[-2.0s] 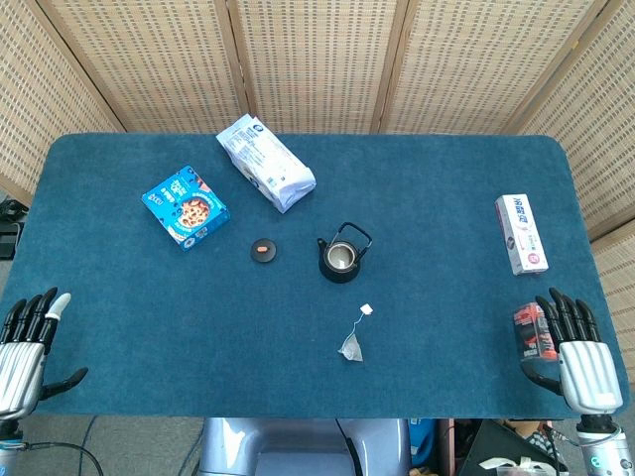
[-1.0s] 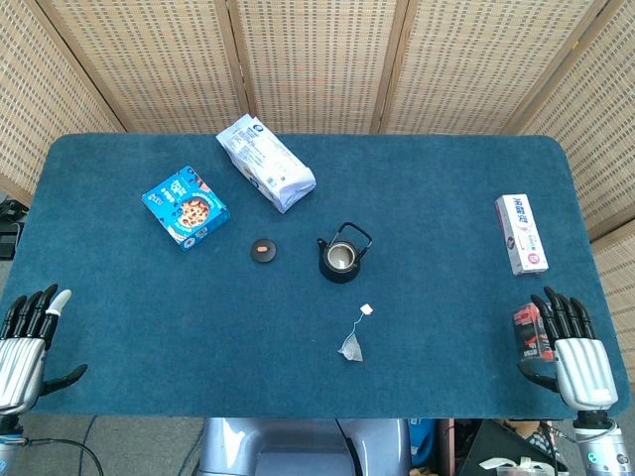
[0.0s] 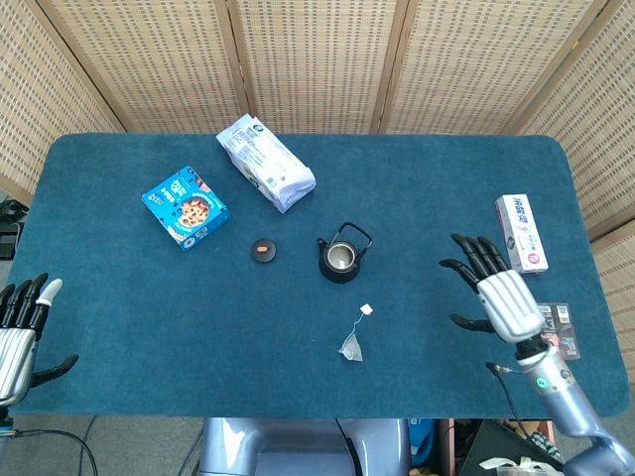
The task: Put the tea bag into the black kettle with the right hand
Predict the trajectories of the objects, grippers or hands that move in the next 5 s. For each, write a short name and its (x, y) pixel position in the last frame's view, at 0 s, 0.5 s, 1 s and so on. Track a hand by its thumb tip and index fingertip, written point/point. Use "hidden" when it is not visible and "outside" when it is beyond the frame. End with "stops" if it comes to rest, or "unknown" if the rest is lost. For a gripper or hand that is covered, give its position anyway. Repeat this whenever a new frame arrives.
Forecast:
left robot hand: (76, 357)/(60, 281) (73, 343)/(59, 266) (78, 339)/(67, 262) stops
right robot hand: (452, 316)/(440, 263) (421, 300)/(408, 260) (408, 304)/(397, 270) (396, 305)/(384, 274) (401, 310)/(390, 279) (399, 313)/(389, 282) (390, 312)/(380, 284) (382, 313)/(372, 289) (375, 315)/(366, 297) stops

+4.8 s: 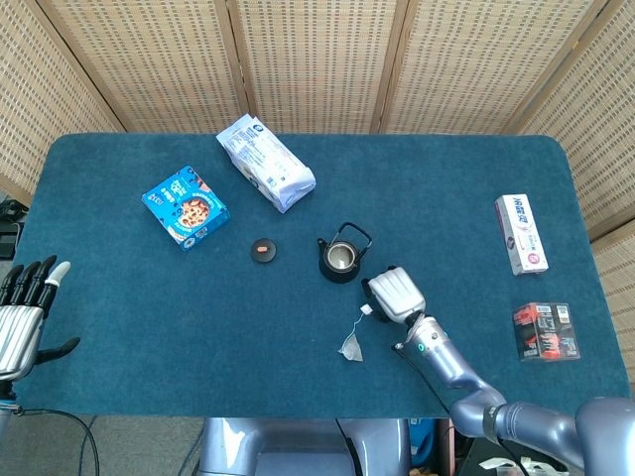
tea bag with string and tag: (352, 346) (352, 346) (352, 346) (352, 346) (352, 346) (352, 346) (352, 346) (352, 346) (352, 345) (356, 344) (356, 323)
right robot hand: (374, 312)/(368, 299) (373, 314)/(367, 301) (372, 314)/(366, 303) (370, 313)/(366, 305) (369, 312)/(366, 305) (368, 311)/(365, 304) (366, 310)/(364, 304) (364, 307)/(362, 303) (366, 304)/(365, 299) (370, 297)/(369, 292) (369, 283)/(367, 277)

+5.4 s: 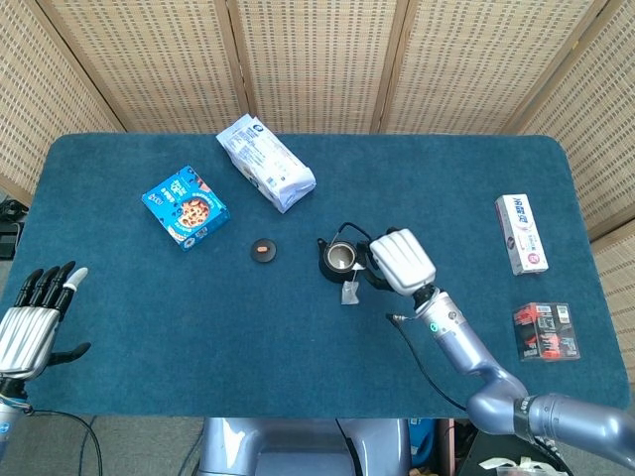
tea bag with string and tag: (350, 291) (346, 278) (351, 261) (347, 261) (349, 259) (349, 258) (348, 255) stops
right robot hand: (362, 271)/(359, 264) (357, 252)/(354, 246) (357, 237)/(354, 230) (359, 232)/(358, 226) (359, 228)/(359, 222) (356, 223)/(358, 216) (357, 219)/(357, 212) (360, 235)/(358, 228) (363, 265)/(360, 258) (357, 282)/(353, 259) (347, 293)/(340, 256)

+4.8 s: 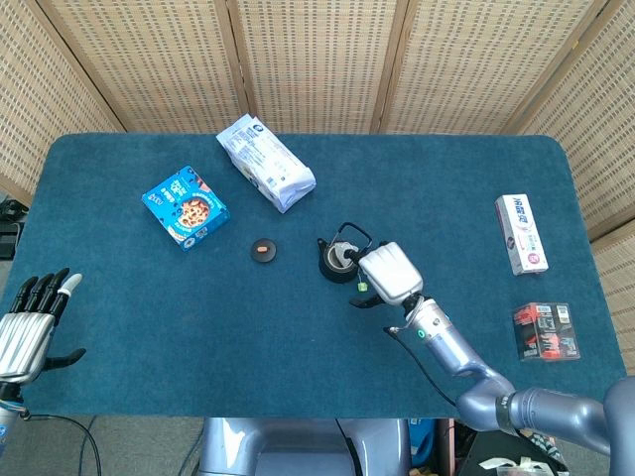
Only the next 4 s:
right robot hand: (350, 301)/(346, 254) (343, 281)/(329, 259) (349, 277)/(335, 256) (357, 279)/(345, 255) (360, 281)/(350, 255) (356, 278)/(345, 256) (358, 276)/(346, 250) (379, 276)/(376, 232) (401, 279)/(413, 221)

